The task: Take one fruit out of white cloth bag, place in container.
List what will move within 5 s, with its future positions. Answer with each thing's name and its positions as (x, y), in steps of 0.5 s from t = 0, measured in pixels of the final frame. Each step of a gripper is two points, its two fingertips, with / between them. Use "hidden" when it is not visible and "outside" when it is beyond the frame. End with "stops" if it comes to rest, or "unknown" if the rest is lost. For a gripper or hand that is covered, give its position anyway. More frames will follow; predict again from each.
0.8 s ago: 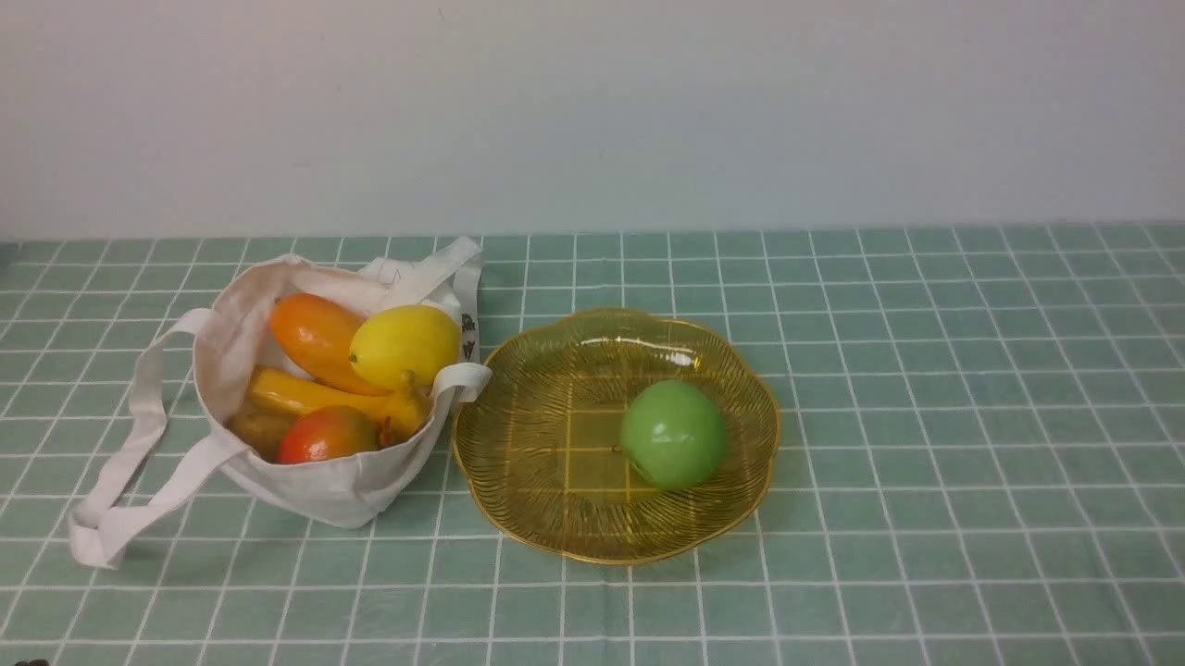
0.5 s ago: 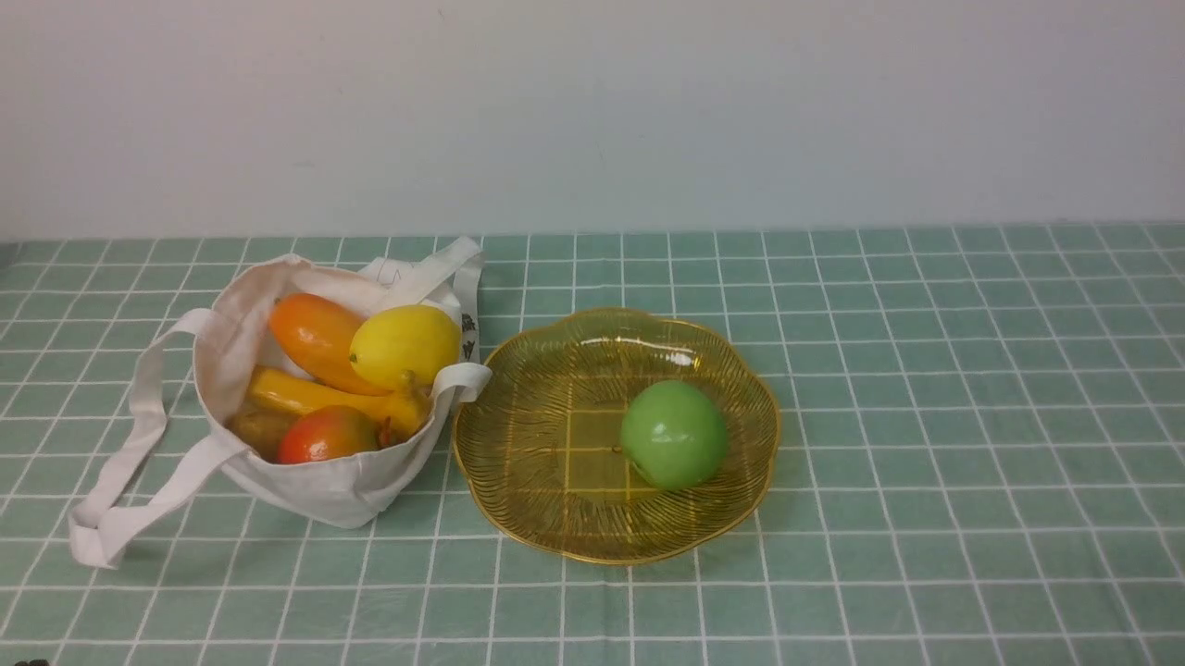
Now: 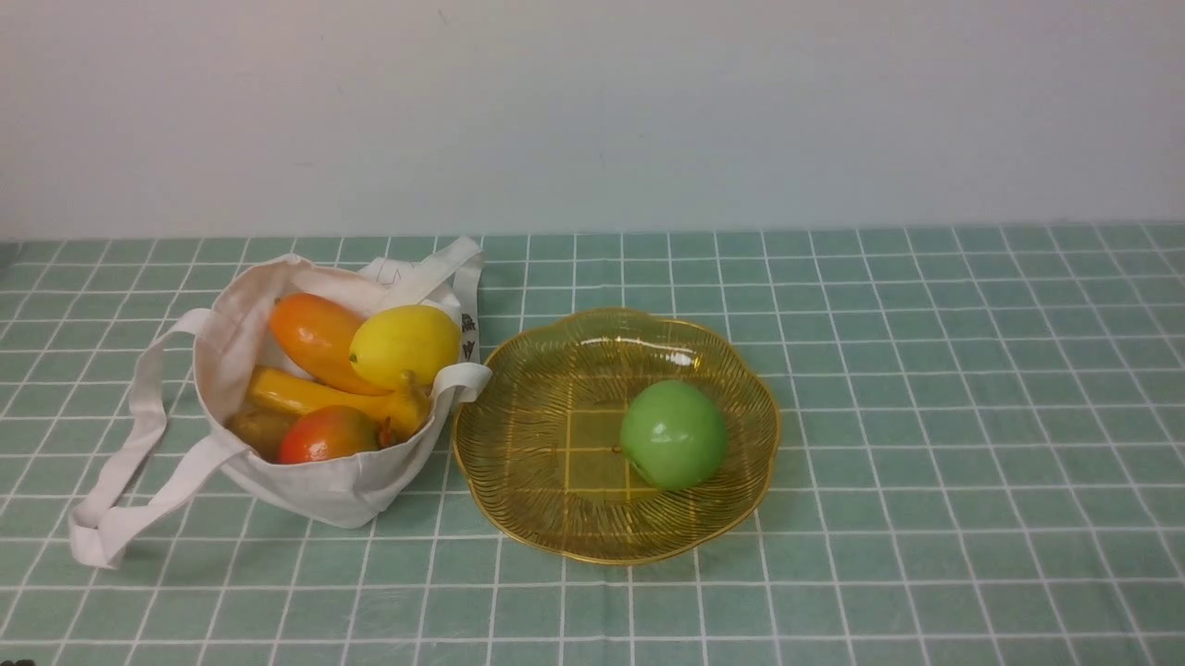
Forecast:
yellow lemon: (406, 348) (406, 348) (406, 348) (406, 348) (406, 348) (406, 348) (406, 348) (406, 348) (408, 348) (390, 335) (383, 216)
robot's left gripper: outside outside outside outside (139, 637)/(139, 637) (170, 555)/(171, 555) (247, 332)/(300, 317) (347, 267)/(435, 287) (370, 322)/(452, 339) (379, 327)/(444, 341) (362, 185)/(439, 195)

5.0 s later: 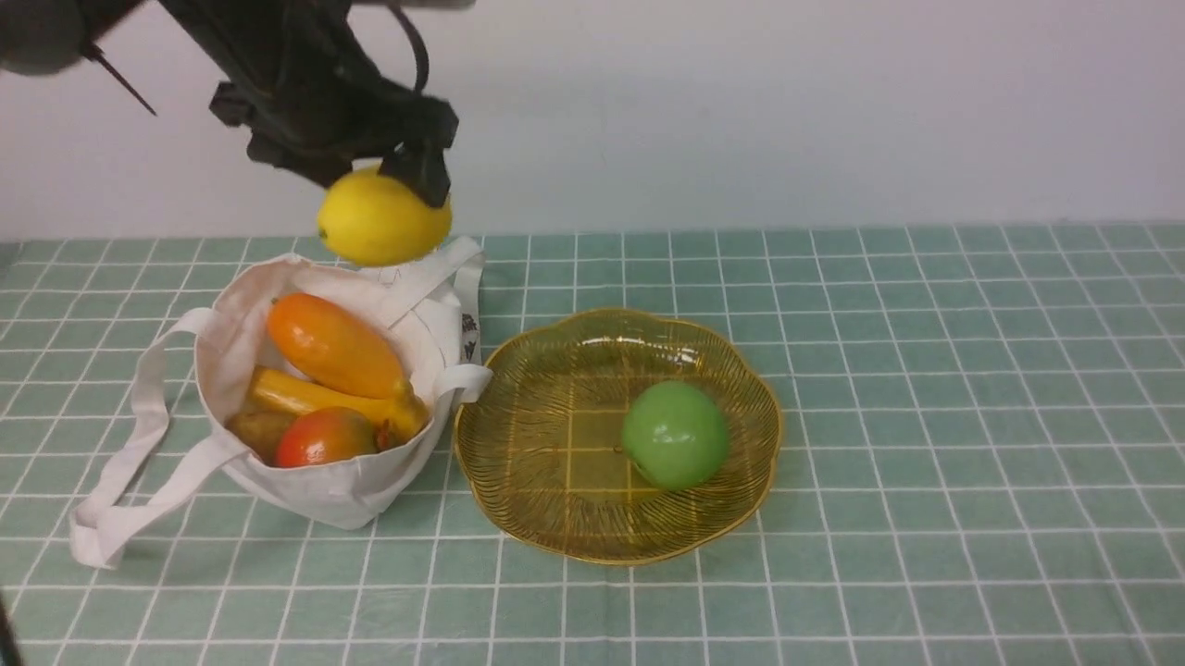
yellow lemon: (383, 216) (602, 407) (592, 472) (567, 482) stops
green apple: (674, 435) (674, 435) (693, 403) (699, 410) (691, 412) (672, 410) (667, 416) (676, 408) (683, 408) (684, 423) (685, 426)
robot's left gripper: (362, 185)/(439, 195) (581, 371)/(652, 387) (595, 383)/(682, 406) (614, 180)/(639, 187) (499, 56)/(499, 56) (278, 348)/(278, 348) (266, 444)/(266, 444) (260, 518)/(260, 518) (41, 655)/(41, 655) outside outside

